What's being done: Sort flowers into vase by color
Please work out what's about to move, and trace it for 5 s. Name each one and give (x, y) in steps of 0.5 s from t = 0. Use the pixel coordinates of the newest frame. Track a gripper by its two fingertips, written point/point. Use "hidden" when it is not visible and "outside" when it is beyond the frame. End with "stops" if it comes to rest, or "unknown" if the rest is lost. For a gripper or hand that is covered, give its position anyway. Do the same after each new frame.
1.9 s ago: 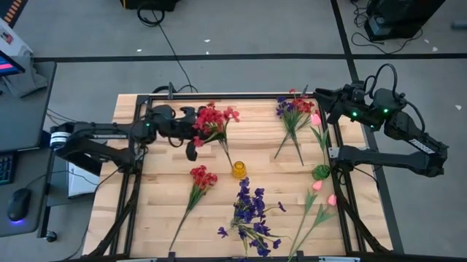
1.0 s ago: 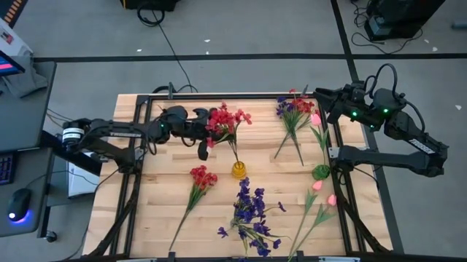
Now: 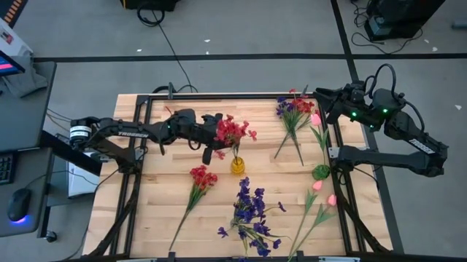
robot's left gripper: (237, 143)/(237, 145) (237, 140)/(236, 147) (237, 137)/(236, 148) (235, 138)/(234, 153) (228, 132)/(229, 149) (207, 134)/(210, 151) (190, 117)/(197, 131) (171, 101)/(184, 109) (155, 108)/(167, 116) (176, 127)/(183, 136) (183, 133)/(188, 140)
robot's right gripper: (312, 93)/(315, 89) (312, 93)/(315, 89) (312, 93)/(315, 90) (311, 95)/(314, 91) (311, 96)/(314, 92) (310, 98)/(314, 93) (310, 99)/(314, 94) (314, 93)/(319, 89) (328, 96)/(333, 93) (326, 110)/(332, 108) (324, 116)/(328, 115)

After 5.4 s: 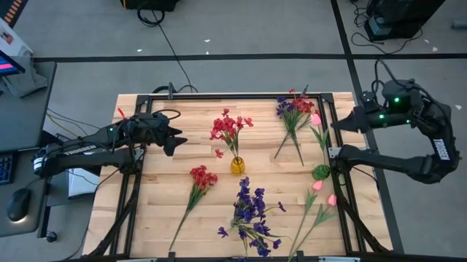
robot's left gripper: (182, 132)/(188, 140) (180, 135)/(185, 142) (179, 135)/(184, 143) (179, 135)/(184, 144) (179, 135)/(184, 144) (179, 136)/(184, 144) (180, 138)/(184, 146) stops
robot's right gripper: (329, 127)/(331, 128) (328, 138)/(331, 143) (324, 166)/(330, 168) (319, 195)/(326, 196) (314, 199)/(321, 199) (317, 196)/(326, 195) (309, 216)/(319, 215) (301, 217)/(311, 217) (297, 215)/(306, 215) (304, 212)/(313, 213) (300, 212)/(308, 213)

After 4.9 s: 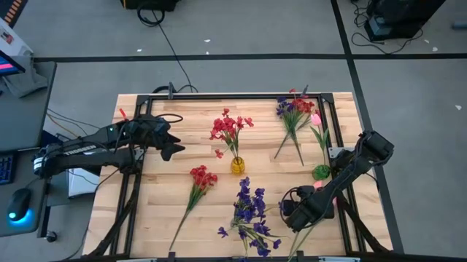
pink tulip: (307, 209) (302, 207) (297, 204) (293, 196) (301, 175) (301, 145) (309, 127) (324, 116) (328, 120) (338, 128) (344, 136)
robot's left gripper: (181, 141)/(185, 148) (181, 141)/(185, 148) (181, 141)/(185, 148) (181, 140)/(185, 147) (181, 140)/(185, 147) (181, 140)/(185, 147) (180, 137)/(185, 144) (179, 135)/(185, 140) (178, 134)/(185, 137) stops
robot's right gripper: (301, 213)/(310, 213) (300, 212)/(302, 212) (297, 209)/(297, 209) (290, 200)/(291, 200) (301, 179)/(301, 179) (299, 154)/(299, 154) (308, 139)/(308, 139) (322, 127)/(322, 127) (325, 131)/(325, 131) (329, 141)/(328, 141) (342, 147)/(341, 147)

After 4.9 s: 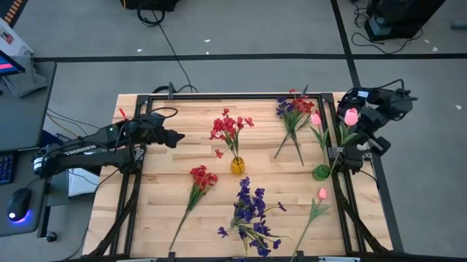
pink tulip: (345, 134) (341, 144) (335, 150) (332, 152) (332, 153) (330, 147) (331, 149) (333, 151) (332, 147) (331, 143) (326, 140)
robot's right gripper: (342, 146)/(341, 146) (339, 149)/(339, 149) (331, 156)/(331, 155) (330, 155)/(329, 154) (331, 157)/(331, 156) (329, 152)/(329, 152) (330, 155)/(330, 155) (332, 156)/(332, 155) (336, 161)/(336, 161) (335, 160)/(335, 160) (327, 147)/(326, 146)

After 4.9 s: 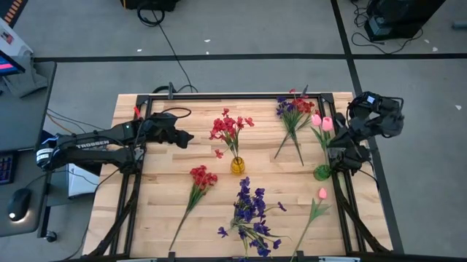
pink tulip: (326, 140) (325, 140) (326, 142) (326, 141) (326, 140) (317, 145) (307, 153) (302, 158) stops
robot's left gripper: (186, 133)/(194, 136) (186, 133)/(194, 136) (186, 133)/(194, 136) (186, 133)/(194, 136) (187, 133)/(194, 136) (187, 134)/(195, 137) (187, 134)/(195, 137) (191, 133)/(198, 136) (196, 134)/(201, 136) stops
robot's right gripper: (327, 146)/(326, 146) (327, 147)/(327, 147) (327, 148)/(327, 147) (327, 146)/(327, 146) (327, 147)/(327, 146) (328, 147)/(326, 145) (327, 147)/(326, 146) (340, 149)/(338, 147) (331, 173)/(329, 172) (313, 193)/(312, 193) (280, 174)/(281, 173)

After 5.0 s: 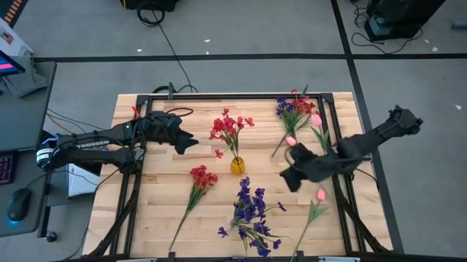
robot's right gripper: (281, 175)/(282, 175) (297, 180)/(298, 179) (314, 184)/(315, 183) (312, 179)/(314, 177) (324, 195)/(326, 193) (321, 191)/(324, 190) (320, 189)/(323, 188) (320, 190)/(328, 189) (316, 189)/(323, 188) (316, 190)/(321, 189) (315, 191)/(317, 191)

